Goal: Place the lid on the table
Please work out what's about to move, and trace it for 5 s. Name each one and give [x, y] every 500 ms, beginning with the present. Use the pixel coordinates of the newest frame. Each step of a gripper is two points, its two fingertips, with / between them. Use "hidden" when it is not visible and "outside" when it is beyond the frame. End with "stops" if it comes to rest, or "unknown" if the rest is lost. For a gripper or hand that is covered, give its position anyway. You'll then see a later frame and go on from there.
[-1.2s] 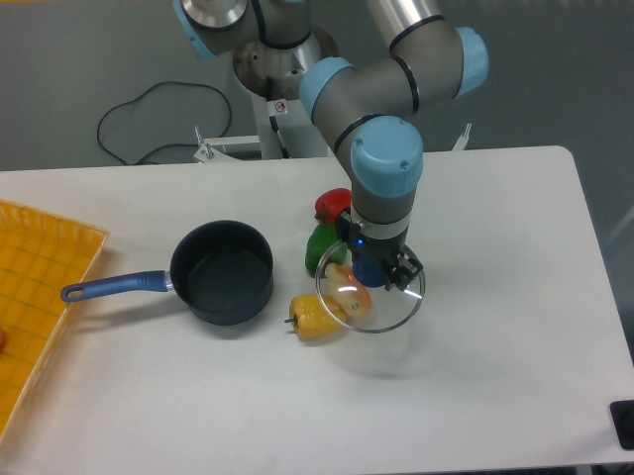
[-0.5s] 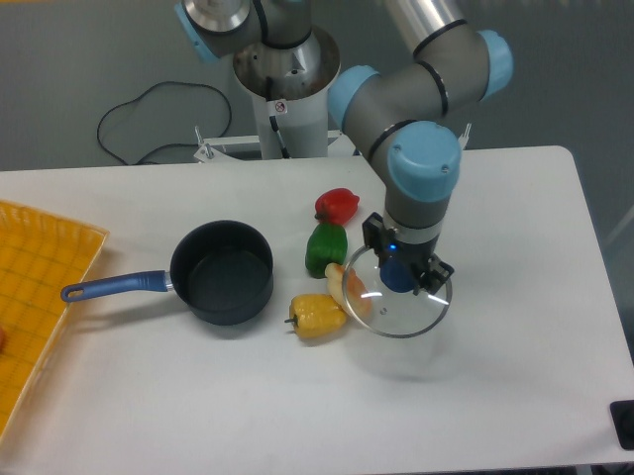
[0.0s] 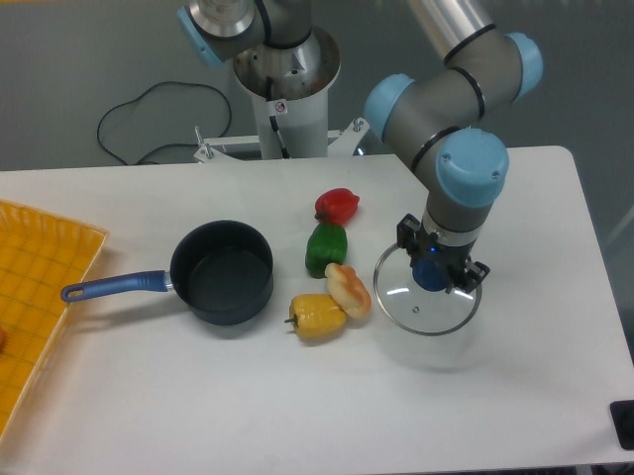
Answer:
glass lid with blue knob: [428, 288] [442, 298] [444, 305] [445, 312] [447, 318] stops
gripper: [443, 284]/[421, 268] [458, 296]/[436, 280] [465, 311]/[443, 294] [464, 316]/[443, 300] [463, 318]/[442, 301] [462, 318]/[441, 302] [465, 320]/[439, 300] [470, 325]/[438, 300] [475, 327]/[435, 296] [477, 314]/[432, 281] [466, 289]/[421, 257]

